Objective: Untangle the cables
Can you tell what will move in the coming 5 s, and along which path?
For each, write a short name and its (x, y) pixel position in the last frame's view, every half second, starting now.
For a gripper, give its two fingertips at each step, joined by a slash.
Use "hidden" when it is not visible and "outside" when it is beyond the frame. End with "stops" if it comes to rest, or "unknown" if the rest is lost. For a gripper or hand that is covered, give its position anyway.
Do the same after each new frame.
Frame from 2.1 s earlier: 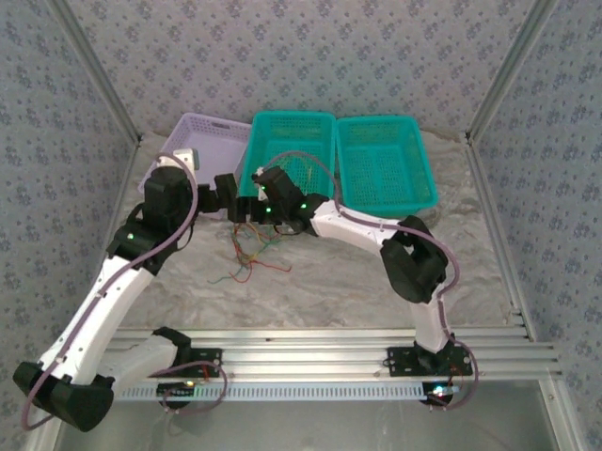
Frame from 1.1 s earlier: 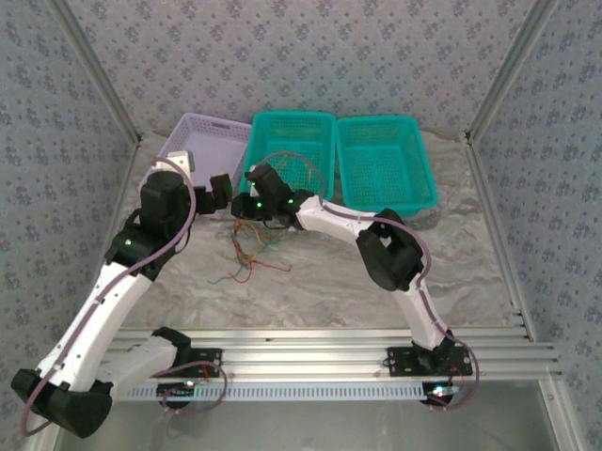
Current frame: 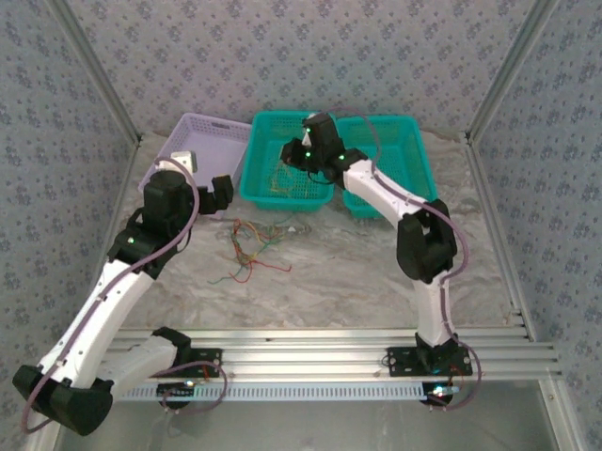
yellow cable: (251, 241) (251, 241) (251, 241) (249, 241) (246, 241) (245, 241) (245, 241) (251, 231) (259, 214) (271, 207) (284, 207)
yellow cable: (245, 241) (245, 241) (245, 241) (243, 241) (241, 241) (241, 241) (241, 241) (246, 232) (256, 216) (266, 210) (277, 209)
red cable: (254, 251) (254, 251) (254, 251) (253, 251) (251, 250) (250, 250) (250, 250) (256, 241) (264, 226) (274, 218) (284, 216)
red cable: (242, 253) (242, 253) (242, 253) (240, 251) (236, 248) (235, 247) (235, 247) (242, 240) (252, 229) (263, 223) (274, 220)
green cable: (252, 256) (252, 256) (252, 256) (251, 255) (248, 253) (247, 253) (247, 253) (249, 247) (253, 236) (263, 232) (278, 232)
green cable: (261, 239) (261, 239) (261, 239) (259, 239) (257, 239) (257, 240) (257, 240) (259, 235) (263, 228) (273, 224) (287, 223)
robot's left gripper: (184, 181)/(222, 177) (185, 182)/(223, 178) (178, 184)/(218, 179) (177, 183)/(216, 179) (176, 183)/(217, 179) (177, 183)/(217, 180) (178, 183)/(219, 181) (180, 184)/(220, 181) (189, 184)/(229, 185) (218, 194)/(254, 194) (255, 223)/(282, 224)
robot's right gripper: (282, 155)/(285, 155) (274, 162)/(298, 163) (260, 225)/(279, 219) (256, 238)/(273, 231) (252, 236)/(266, 230) (252, 228)/(267, 222) (246, 230)/(259, 225) (253, 231)/(258, 229) (262, 226)/(262, 226) (285, 205)/(285, 205) (295, 204)/(296, 204)

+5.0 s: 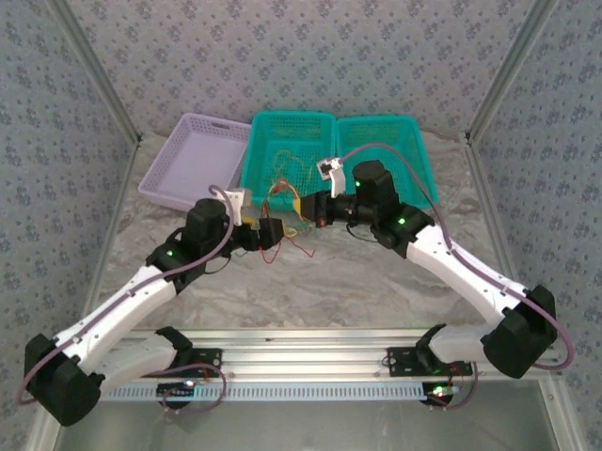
yellow cable: (284, 207) (287, 205) (301, 204) (337, 206) (378, 191) (376, 179) (332, 162) (290, 145) (282, 154) (284, 167) (281, 180)
yellow cable: (277, 209) (279, 209) (278, 221) (273, 234) (251, 251) (247, 256) (246, 256) (242, 253) stops
red cable: (284, 216) (281, 212) (285, 215) (297, 224) (284, 243) (272, 255) (273, 252) (272, 249) stops
red cable: (274, 220) (275, 218) (274, 225) (270, 235) (248, 254) (244, 259) (243, 257) (238, 254) stops
green cable: (278, 232) (282, 230) (280, 236) (281, 238) (269, 244) (265, 248) stops
green cable: (287, 223) (289, 222) (292, 226) (293, 231) (280, 240) (274, 243) stops
robot's left gripper: (255, 222)/(282, 223) (276, 227)/(277, 227) (267, 232)/(268, 232) (267, 235)/(268, 235) (241, 255)/(241, 255) (234, 261)/(235, 261) (237, 260)/(237, 260) (229, 254)/(230, 254) stops
robot's right gripper: (295, 204)/(296, 204) (301, 199)/(301, 199) (330, 201)/(331, 201) (362, 210)/(362, 210) (400, 196)/(401, 196) (437, 186)/(437, 186) (362, 155)/(362, 155) (315, 134)/(315, 134) (307, 143)/(307, 143) (303, 151)/(309, 152) (290, 141)/(310, 142)

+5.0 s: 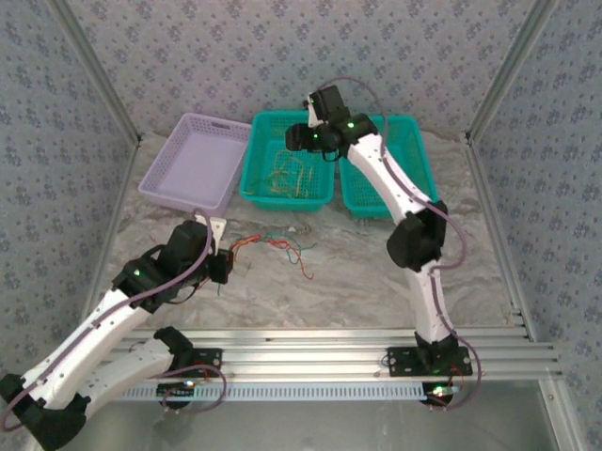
yellow cable: (238, 254) (239, 256) (241, 256) (244, 256) (262, 245) (258, 253) (254, 258) stops
red cable: (268, 250) (269, 252) (270, 253) (271, 254) (291, 240) (282, 249) (278, 254) stops
red cable: (235, 256) (236, 256) (239, 256) (241, 256) (258, 244) (255, 251) (250, 257) stops
green cable: (264, 247) (265, 249) (267, 250) (270, 251) (283, 241) (281, 243) (278, 249) stops
green cable: (272, 243) (273, 245) (274, 246) (275, 248) (291, 237) (291, 239) (286, 246) stops
robot's left gripper: (230, 256)/(230, 256) (231, 257)/(231, 257) (233, 259)/(234, 259) (233, 259)/(234, 259) (248, 250)/(248, 250) (255, 246)/(256, 246) (240, 261)/(240, 261) (240, 261)/(240, 261) (240, 261)/(240, 261) (253, 251)/(254, 252) (241, 261)/(242, 262)
robot's right gripper: (291, 141)/(310, 142) (292, 184)/(313, 178) (288, 249)/(303, 240) (291, 245)/(291, 245) (317, 225)/(317, 225) (348, 210)/(352, 210) (330, 219)/(345, 215) (301, 243)/(310, 238) (300, 244)/(302, 243) (335, 220)/(335, 220) (358, 208)/(359, 208)

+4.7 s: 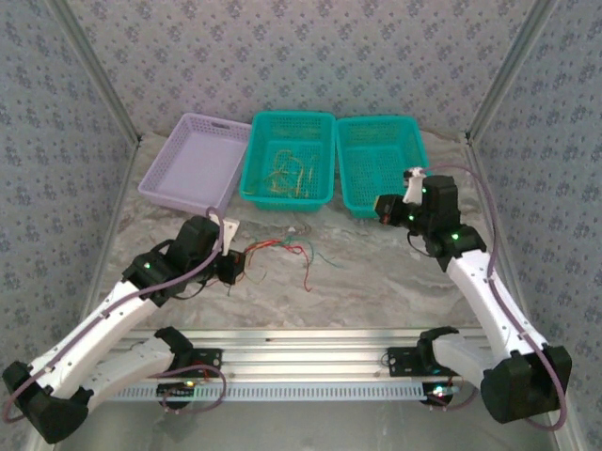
yellow cable: (254, 260) (254, 263) (255, 255) (258, 259) (307, 241) (328, 235) (329, 239) (301, 257) (309, 257) (298, 265) (306, 247)
red cable: (277, 256) (281, 255) (276, 244) (285, 242) (325, 223) (336, 219) (332, 223) (313, 236) (317, 241) (307, 249) (319, 228)
red cable: (249, 259) (251, 261) (249, 263) (252, 263) (301, 243) (321, 236) (322, 240) (298, 258) (305, 258) (297, 272) (304, 249)
green cable: (280, 252) (277, 253) (274, 246) (280, 250) (304, 244) (324, 242) (330, 246) (293, 255) (290, 246) (287, 263) (282, 253)
green cable: (283, 250) (283, 250) (280, 244) (285, 248) (309, 245) (332, 245) (339, 250) (305, 269) (316, 268) (307, 279) (310, 264)
robot's left gripper: (243, 259)/(243, 259) (245, 262)/(245, 262) (244, 261)/(244, 261) (242, 261)/(242, 261) (247, 256)/(250, 256) (232, 268)/(254, 265) (261, 267)/(282, 265) (257, 246)/(280, 242) (250, 256)/(269, 242) (254, 243)/(260, 236) (253, 240)/(254, 239)
robot's right gripper: (376, 202)/(376, 202) (318, 236)/(330, 231) (303, 258)/(311, 253) (320, 245)/(320, 245) (355, 222)/(355, 222) (361, 215)/(361, 215) (348, 211)/(348, 211) (335, 222)/(335, 222) (335, 225)/(336, 225) (328, 233)/(328, 233) (334, 223)/(334, 223)

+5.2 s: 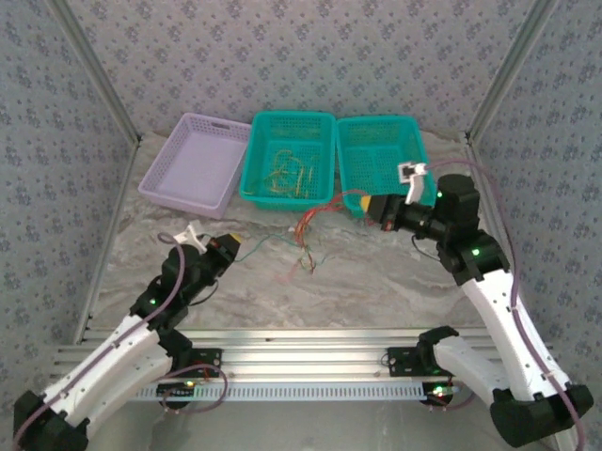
yellow cable: (310, 235) (323, 222) (382, 228) (423, 238) (395, 233) (352, 244) (304, 263) (285, 265) stops
red cable: (326, 214) (357, 211) (406, 219) (436, 233) (406, 242) (374, 252) (343, 260) (333, 261) stops
red cable: (308, 236) (323, 220) (378, 228) (418, 239) (385, 242) (345, 253) (303, 266) (285, 264) stops
green cable: (277, 246) (261, 244) (241, 245) (211, 265) (222, 230) (229, 205) (232, 190) stops
green cable: (311, 256) (321, 255) (329, 271) (237, 326) (211, 335) (200, 338) stops
robot's left gripper: (237, 238)/(238, 237) (202, 236)/(202, 235) (181, 230)/(182, 229) (168, 224)/(169, 223) (168, 182)/(169, 182) (163, 146)/(164, 146) (178, 148)/(181, 147) (171, 165)/(201, 152) (142, 172)/(175, 151) (126, 205)/(161, 183) (124, 211)/(158, 189)
robot's right gripper: (362, 201)/(363, 201) (407, 209)/(407, 209) (446, 222)/(446, 222) (458, 231)/(458, 231) (431, 224)/(431, 224) (387, 221)/(387, 221) (334, 241)/(339, 240) (298, 261)/(313, 251) (262, 291)/(275, 283) (220, 318)/(232, 308) (214, 340)/(226, 330)

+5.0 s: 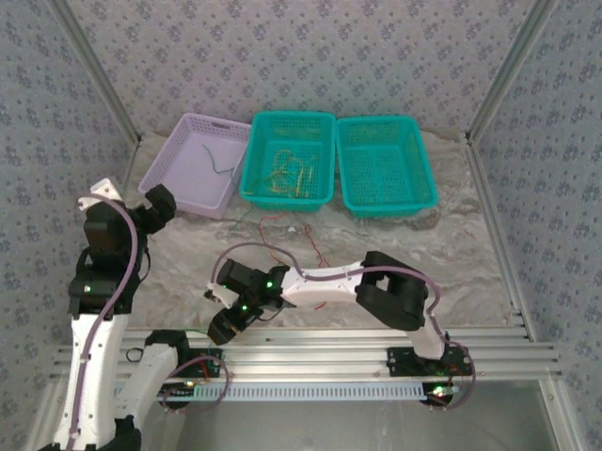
green cable: (200, 338) (200, 338) (200, 338) (204, 339) (208, 340) (213, 341) (224, 245) (204, 161) (201, 182) (200, 195) (198, 200)
robot's left gripper: (123, 211)/(158, 190) (125, 216)/(159, 194) (126, 217)/(160, 195) (126, 217)/(160, 195) (125, 217)/(159, 196) (127, 219)/(160, 197) (129, 218)/(163, 197) (132, 218)/(166, 197) (149, 217)/(180, 196) (163, 196)/(183, 168) (177, 174)/(178, 173)
robot's right gripper: (214, 340)/(226, 330) (213, 339)/(228, 331) (208, 338)/(223, 330) (203, 346)/(217, 339) (208, 344)/(216, 340) (215, 332)/(215, 332) (235, 238)/(235, 238) (222, 163)/(222, 163) (212, 176)/(212, 176) (205, 192)/(205, 192) (199, 198)/(199, 198)

